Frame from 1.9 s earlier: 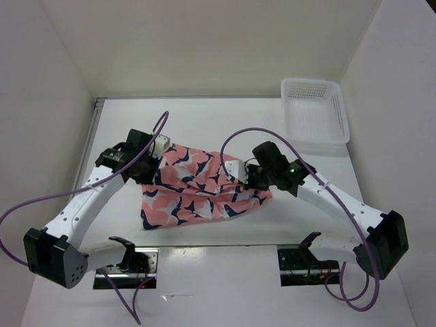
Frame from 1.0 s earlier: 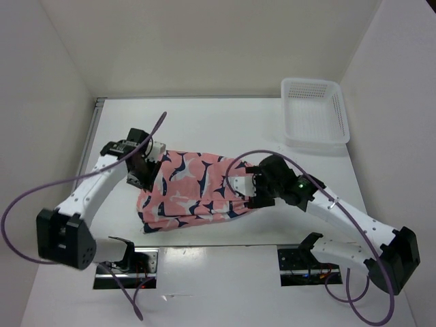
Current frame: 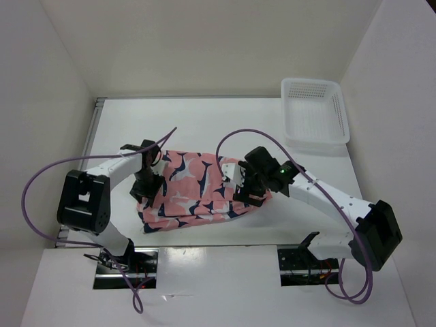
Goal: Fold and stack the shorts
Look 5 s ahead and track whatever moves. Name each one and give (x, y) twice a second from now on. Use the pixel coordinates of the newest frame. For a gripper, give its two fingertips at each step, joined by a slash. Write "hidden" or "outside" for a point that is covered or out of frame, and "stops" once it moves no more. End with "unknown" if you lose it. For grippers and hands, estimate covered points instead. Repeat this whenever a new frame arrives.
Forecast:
pink shark-print shorts: (196, 191) (196, 191) (196, 191) (197, 193) (199, 194) (199, 194) (199, 192) (198, 183) (195, 149) stops
robot's left gripper: (141, 203)/(151, 206) (146, 205)/(146, 205) (143, 194)/(143, 194) (140, 207)/(140, 207) (136, 215)/(142, 220) (143, 169)/(153, 174) (155, 200)/(162, 205) (147, 188)/(154, 194) (146, 147)/(159, 152) (123, 152)/(127, 153) (135, 159)/(142, 158)
robot's right gripper: (246, 201)/(249, 180) (252, 208)/(254, 187) (257, 209)/(257, 191) (258, 195)/(258, 195) (261, 198)/(260, 183) (244, 163)/(246, 156) (240, 173)/(240, 173) (234, 166)/(234, 166) (232, 134)/(234, 133) (233, 124)/(237, 122) (240, 144)/(248, 141)

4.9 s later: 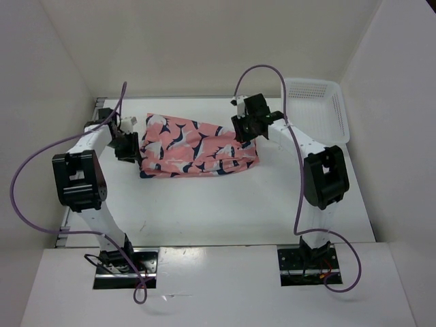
pink shark-print shorts: (195, 149) (195, 149) (195, 149) (195, 148) (211, 136) (221, 134) (223, 130) (219, 134) (216, 137) (211, 139) (209, 137)
robot's left gripper: (136, 162)/(142, 161) (143, 148)/(151, 148) (146, 173)/(154, 175) (148, 175)/(156, 177) (153, 148)/(166, 151) (172, 155)/(184, 159) (181, 148)/(191, 152) (190, 150)/(194, 151) (189, 149)/(193, 150) (179, 147)/(185, 148) (163, 134)/(172, 135)
robot's right gripper: (237, 139)/(242, 137) (243, 150)/(261, 149) (242, 156)/(259, 157) (249, 153)/(249, 153) (259, 123)/(260, 123) (265, 117)/(266, 116) (251, 112)/(252, 112) (221, 118)/(222, 118) (209, 124)/(211, 123) (198, 133)/(206, 129) (194, 131)/(196, 130)

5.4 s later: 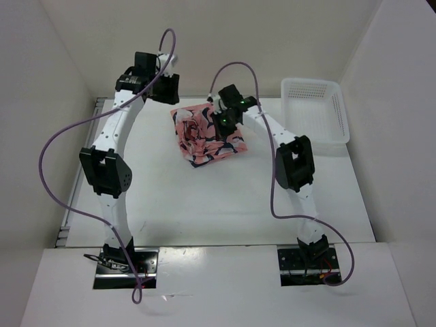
pink shark-print shorts: (207, 136) (207, 136) (209, 137) (206, 138) (205, 139) (205, 139) (206, 141) (210, 145) (212, 149) stops
robot's left gripper: (168, 98)/(180, 101) (214, 123)/(223, 127) (198, 132)/(207, 136) (183, 143)/(191, 146) (171, 139)/(181, 142) (178, 132)/(188, 135) (190, 157)/(197, 160) (186, 169)/(186, 170) (180, 167)/(182, 168) (175, 146)/(185, 150) (100, 151)/(113, 148)
robot's right gripper: (217, 139)/(217, 139) (225, 138)/(225, 138) (228, 148)/(228, 148) (226, 148)/(226, 148) (225, 149)/(225, 149) (219, 135)/(231, 131) (226, 143)/(240, 140) (233, 158)/(233, 158) (231, 171)/(244, 166) (230, 131)/(249, 123) (294, 100)/(318, 99)

